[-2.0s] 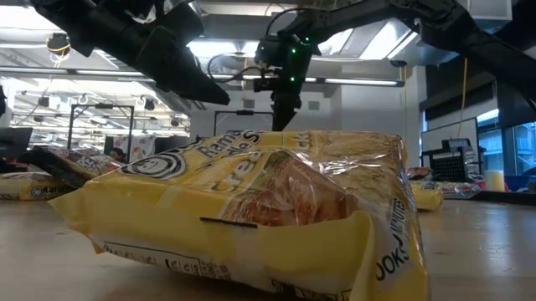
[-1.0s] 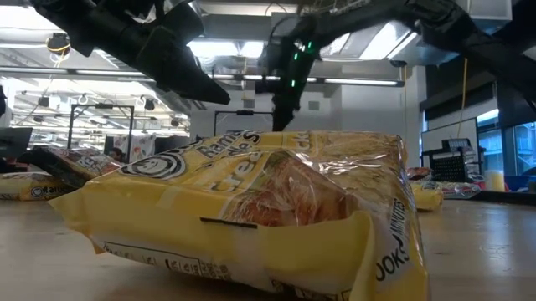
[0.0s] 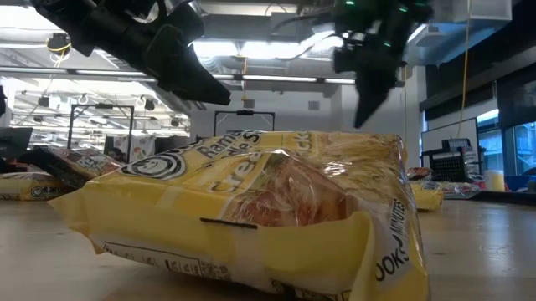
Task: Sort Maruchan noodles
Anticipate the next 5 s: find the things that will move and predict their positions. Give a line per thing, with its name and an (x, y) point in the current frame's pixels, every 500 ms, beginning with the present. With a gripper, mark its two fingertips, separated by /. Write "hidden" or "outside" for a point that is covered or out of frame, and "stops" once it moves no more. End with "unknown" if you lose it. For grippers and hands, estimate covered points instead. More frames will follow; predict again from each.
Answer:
dark red and black noodle packet: (405, 176) (405, 176) (405, 176) (405, 177) (401, 177) (398, 178) (396, 179) (395, 179) stops
robot's left gripper: (230, 102)/(230, 96) (231, 100)/(232, 94) (231, 100)/(232, 93) (231, 101)/(232, 94) (231, 101)/(232, 94) (231, 101)/(232, 94) (235, 92)/(237, 83) (249, 87)/(254, 77) (249, 95)/(255, 85) stops
robot's right gripper: (357, 127)/(357, 127) (390, 146)/(394, 146) (387, 169)/(410, 167) (385, 179)/(403, 180) (391, 180)/(393, 180) (390, 172)/(390, 172) (378, 152)/(378, 152) (381, 170)/(389, 167) (379, 186)/(387, 186) (379, 185)/(386, 185) (374, 181)/(382, 180)

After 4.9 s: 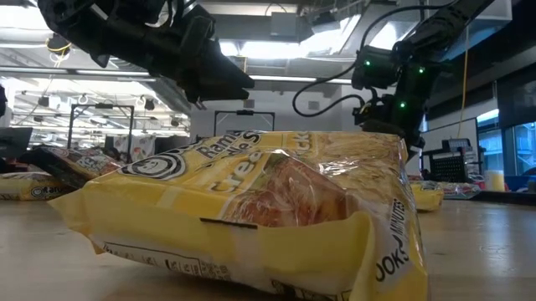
yellow Maruchan noodle packet: (412, 196) (414, 197) (415, 198) (420, 200) (423, 201) (423, 201) (423, 201) (423, 201) (425, 201) (429, 201) (430, 201)
robot's left gripper: (249, 95)/(255, 85) (249, 95)/(255, 85) (253, 88)/(258, 74) (253, 89)/(258, 73) (292, 102)/(302, 87) (336, 152)/(353, 144) (348, 177)/(366, 171) (347, 176)/(364, 172) (345, 181)/(362, 177) (343, 182)/(359, 179) (326, 129)/(340, 123)
robot's right gripper: (376, 182)/(383, 182) (381, 155)/(387, 155) (391, 179)/(396, 178) (376, 170)/(380, 175) (371, 153)/(376, 155) (401, 171)/(409, 175) (395, 170)/(403, 173) (384, 162)/(394, 174) (380, 184)/(389, 202) (374, 179)/(376, 188) (366, 157)/(366, 164)

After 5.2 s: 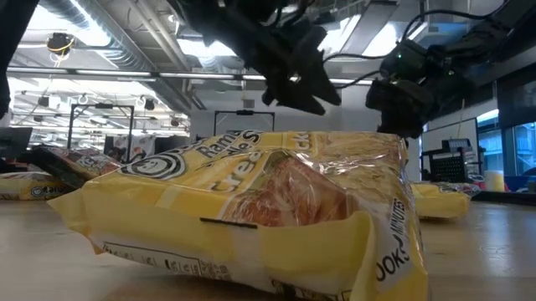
dark red and black noodle packet: hidden hidden (332, 146) (327, 131) (320, 99) (285, 88) hidden hidden hidden hidden hidden
robot's left gripper: (323, 112)/(338, 103) (313, 122)/(330, 109) (317, 138)/(333, 125) (326, 147)/(335, 137) (318, 117)/(322, 111) (286, 83)/(289, 85) (285, 124)/(285, 126) (282, 152)/(282, 155) (283, 152)/(285, 159) (293, 144)/(294, 154) (295, 129)/(296, 139)
robot's right gripper: (365, 154)/(364, 159) (353, 148)/(352, 149) (342, 132)/(341, 133) (336, 123)/(335, 124) (362, 107)/(358, 120) (389, 82)/(380, 97) (385, 85)/(377, 102) (384, 99)/(378, 113) stops

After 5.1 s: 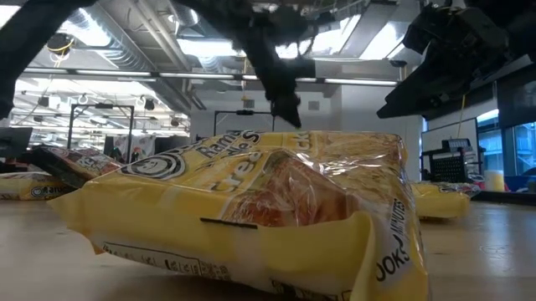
dark red and black noodle packet: (75, 170) (75, 170) (75, 170) (75, 170) (75, 170) (107, 183) hidden hidden hidden hidden hidden
robot's left gripper: (296, 116)/(298, 124) (236, 68)/(244, 64) (134, 92)/(149, 84) (78, 128)/(99, 126) (63, 157)/(83, 157) (109, 178)/(127, 170) (156, 166)/(171, 152) (134, 171)/(145, 161) (128, 190)/(146, 179) (140, 195)/(160, 176) (144, 191)/(164, 167)
robot's right gripper: (386, 101)/(379, 114) (383, 99)/(375, 111) (358, 90)/(349, 101) (358, 100)/(349, 109) (358, 98)/(349, 108) (358, 98)/(349, 107) (358, 98)/(349, 107) (299, 86)/(296, 96) (208, 156)/(216, 154) (187, 180)/(195, 176) (184, 179)/(191, 174)

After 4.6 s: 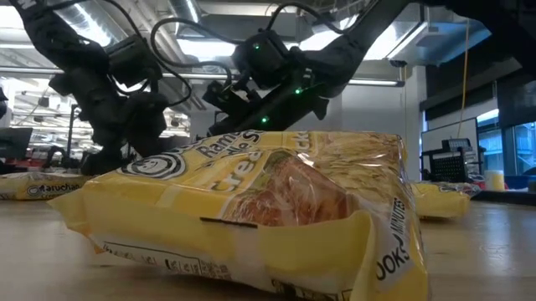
dark red and black noodle packet: hidden hidden hidden hidden hidden hidden hidden (136, 169) (140, 165) (148, 156) (190, 120)
robot's left gripper: (143, 192)/(163, 171) (146, 189)/(166, 164) (153, 172)/(168, 146) (130, 190)/(149, 172) (140, 181)/(160, 155) (138, 189)/(160, 166) (147, 196)/(167, 171) (169, 173)/(185, 146) (166, 174)/(177, 154) (172, 165)/(174, 155) (205, 127)/(204, 119)
robot's right gripper: (186, 179)/(194, 175) (182, 179)/(190, 173) (208, 172)/(213, 169) (196, 193)/(204, 186) (199, 195)/(207, 187) (197, 196)/(206, 187) (199, 196)/(207, 188) (191, 187)/(200, 177) (190, 179)/(200, 168) (208, 142)/(214, 141) (295, 80)/(291, 91)

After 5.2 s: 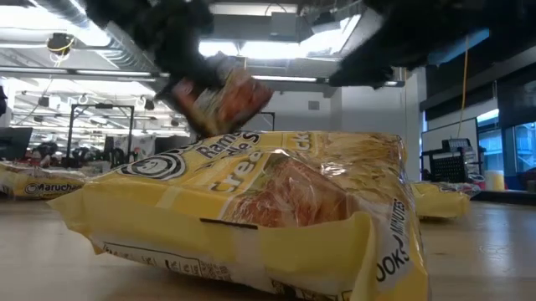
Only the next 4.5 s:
dark red and black noodle packet: (216, 98) (264, 85) (273, 112) (276, 134) (276, 145) hidden hidden hidden hidden hidden
robot's left gripper: (224, 93)/(224, 86) (269, 80)/(271, 78) (285, 104)/(285, 103) (280, 138)/(279, 138) (285, 147)/(283, 147) (288, 134)/(286, 135) (288, 137)/(287, 139) (294, 106)/(297, 106) (260, 103)/(266, 96) (250, 135)/(256, 126)
robot's right gripper: (340, 66)/(330, 82) (368, 66)/(356, 78) (379, 117)/(372, 123) (383, 128)/(378, 135) (381, 128)/(377, 135) (382, 128)/(377, 135) (382, 129)/(377, 135) (382, 128)/(377, 134) (368, 117)/(366, 126) (324, 133)/(329, 141)

